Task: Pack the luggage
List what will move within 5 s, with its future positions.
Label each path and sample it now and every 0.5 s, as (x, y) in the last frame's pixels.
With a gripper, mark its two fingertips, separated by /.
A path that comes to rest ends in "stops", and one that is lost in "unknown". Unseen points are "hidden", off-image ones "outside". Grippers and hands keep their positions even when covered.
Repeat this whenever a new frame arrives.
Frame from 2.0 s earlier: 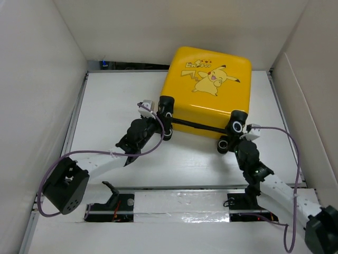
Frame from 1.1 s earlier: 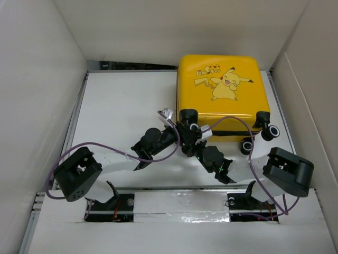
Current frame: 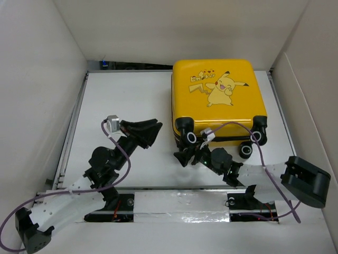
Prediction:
yellow Pikachu suitcase: (218, 105) (218, 105) (218, 104) (219, 103) (219, 101) (219, 101) (219, 101) (218, 101) (215, 98) (210, 96) (210, 96)
robot's left gripper: (158, 120)/(163, 122) (166, 149)/(170, 150) (173, 147)/(178, 149) (177, 141)/(183, 144) (175, 137)/(183, 140) (177, 138)/(183, 140) (169, 139)/(176, 141) (173, 138)/(180, 141) (172, 134)/(179, 137) (175, 130)/(182, 133) (177, 131)/(182, 133)
robot's right gripper: (174, 152)/(186, 145) (180, 148)/(194, 141) (173, 137)/(185, 132) (172, 133)/(183, 129) (173, 132)/(183, 128) (172, 132)/(182, 128) (173, 130)/(180, 129) (175, 129)/(180, 128) (171, 124)/(176, 124) (168, 122)/(171, 124) (168, 122)/(171, 123)

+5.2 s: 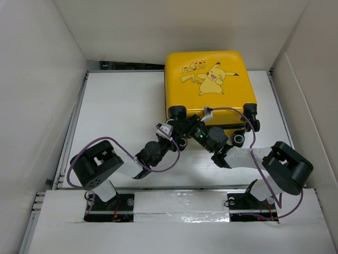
robot's left gripper: (177, 130)/(181, 132) (164, 129)/(176, 133) (168, 130)/(174, 132) (172, 127)/(174, 127) (163, 118)/(164, 118) (159, 140)/(161, 141) (164, 133)/(171, 134) (165, 122)/(173, 124) (151, 131)/(167, 134) (149, 84)/(168, 85) (162, 111)/(180, 115)
robot's right gripper: (168, 122)/(171, 123) (167, 123)/(170, 124) (167, 124)/(170, 125) (168, 120)/(171, 122) (163, 134)/(163, 134) (168, 136)/(168, 134) (206, 118)/(206, 118) (220, 122)/(235, 123) (216, 124)/(216, 124) (223, 112)/(241, 114) (233, 115)/(251, 117)

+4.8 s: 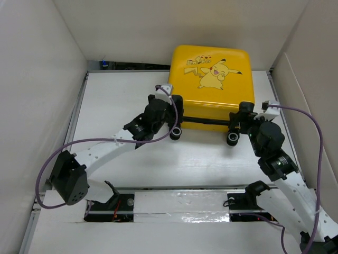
yellow Pikachu suitcase: (210, 91) (211, 91) (211, 92) (206, 96) (200, 98) (207, 96) (211, 95) stops
robot's left gripper: (165, 105)/(183, 109) (169, 110)/(178, 112) (174, 113)/(183, 114) (186, 131)/(195, 133) (193, 137)/(204, 139) (209, 138)/(217, 141) (227, 131)/(228, 132) (201, 127)/(206, 130) (202, 140)/(208, 144) (210, 136)/(216, 140) (224, 128)/(230, 132)
robot's right gripper: (232, 111)/(251, 114) (229, 119)/(247, 121) (236, 120)/(244, 121) (236, 115)/(247, 117) (229, 114)/(238, 113) (216, 137)/(216, 137) (200, 150)/(204, 148) (210, 143)/(210, 143) (207, 145)/(212, 145) (208, 143)/(209, 143) (201, 146)/(201, 146)

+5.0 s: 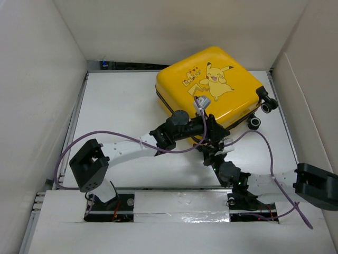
robot's left gripper: (224, 128)/(230, 132) (223, 124)/(230, 128) (164, 127)/(174, 128) (183, 135)/(194, 138) (181, 134)/(192, 137) (164, 141)/(166, 142) (177, 139)/(185, 143) (183, 139)/(188, 142) (183, 137)/(185, 138) (174, 129)/(175, 130) (145, 121)/(161, 118)
robot's right gripper: (201, 146)/(201, 146) (187, 145)/(187, 145) (191, 147)/(191, 147) (186, 148)/(186, 148) (177, 142)/(179, 142) (171, 145)/(171, 145) (198, 136)/(215, 133) (195, 138)/(210, 134) (194, 136)/(207, 131) (195, 137)/(207, 132) (184, 143)/(196, 136)

